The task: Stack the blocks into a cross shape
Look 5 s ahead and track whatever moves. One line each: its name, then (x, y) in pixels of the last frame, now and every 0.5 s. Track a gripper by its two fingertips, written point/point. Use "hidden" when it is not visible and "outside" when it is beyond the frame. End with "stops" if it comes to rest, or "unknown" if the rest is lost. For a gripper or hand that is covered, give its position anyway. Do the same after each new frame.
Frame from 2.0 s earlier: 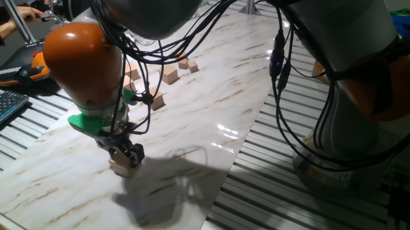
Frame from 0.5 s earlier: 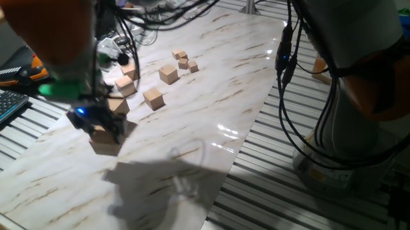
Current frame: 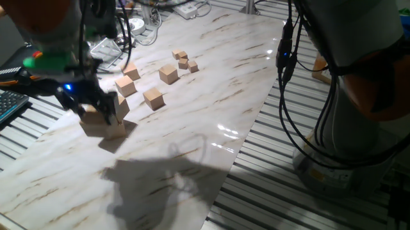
large wooden cube: (96, 122) (94, 109) (95, 107) (96, 105) (96, 104) (97, 104) (97, 104) (97, 105) (96, 104) (97, 103) (100, 101)
gripper: (87, 117)/(109, 119) (82, 104)/(106, 105) (83, 102)/(106, 101) (83, 102)/(107, 98) (83, 103)/(106, 97) (83, 104)/(105, 95) (83, 105)/(103, 95) (84, 107)/(102, 94) (85, 107)/(101, 94) (88, 107)/(102, 92) (90, 105)/(104, 92)

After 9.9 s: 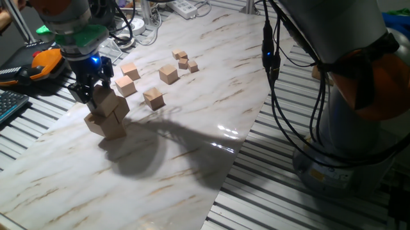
gripper: (93, 104)/(107, 91) (93, 105)/(107, 92) (93, 105)/(107, 92) (93, 104)/(107, 92) (94, 104)/(107, 92) (94, 104)/(107, 92) (92, 105)/(108, 90) (92, 104)/(109, 89) (86, 96)/(108, 79) (94, 80)/(107, 71) (109, 72)/(111, 70)

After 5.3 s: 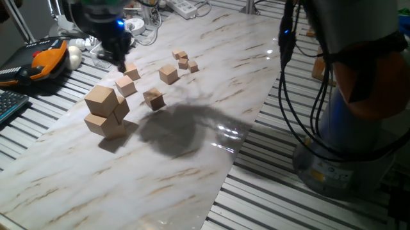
gripper: (123, 69)/(123, 69) (137, 69)/(137, 69) (142, 71)/(142, 71) (146, 76)/(146, 76) (149, 81)/(149, 81) stops

